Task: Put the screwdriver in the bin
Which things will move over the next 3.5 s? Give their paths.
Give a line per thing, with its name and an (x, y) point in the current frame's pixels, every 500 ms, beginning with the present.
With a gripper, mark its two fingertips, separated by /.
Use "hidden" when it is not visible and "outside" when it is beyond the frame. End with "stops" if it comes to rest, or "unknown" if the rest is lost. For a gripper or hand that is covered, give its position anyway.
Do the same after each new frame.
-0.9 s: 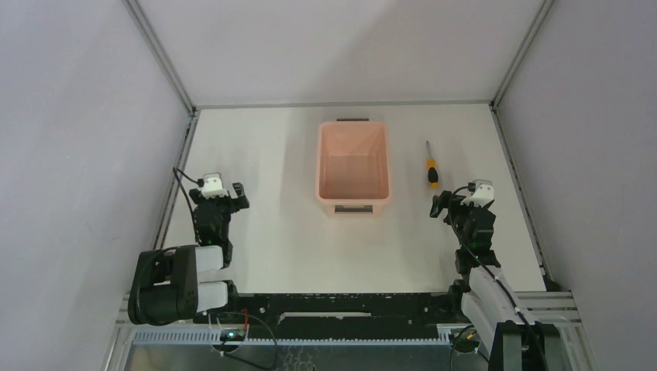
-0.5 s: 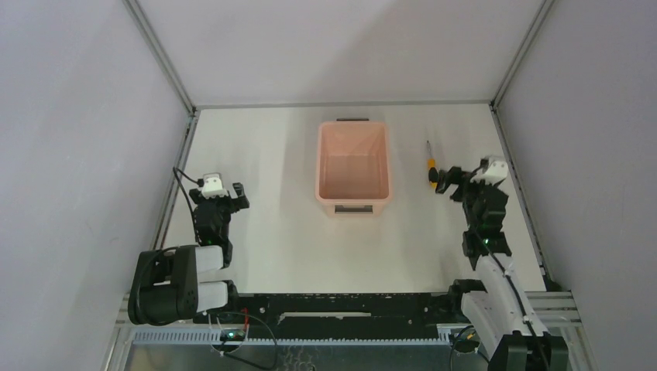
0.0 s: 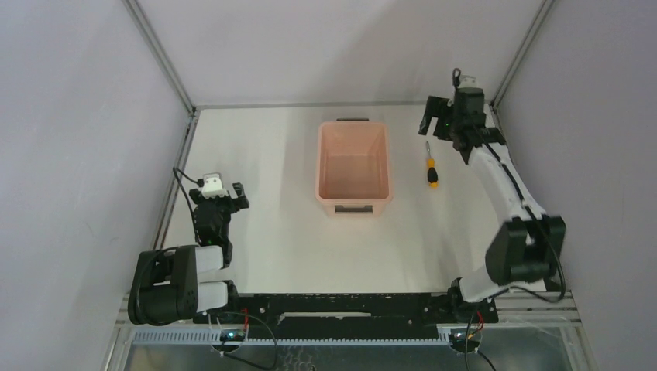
yellow and black screwdriver: (431, 168) (431, 168) (435, 164) (440, 137) (380, 154) hidden hidden (342, 182)
right gripper: (421, 133)/(439, 138) (415, 174)/(443, 177) (430, 175)/(439, 177) (433, 147)/(444, 150) (373, 165)/(383, 167) (348, 186)/(357, 188) (356, 179)/(371, 182) (376, 154)/(397, 159)

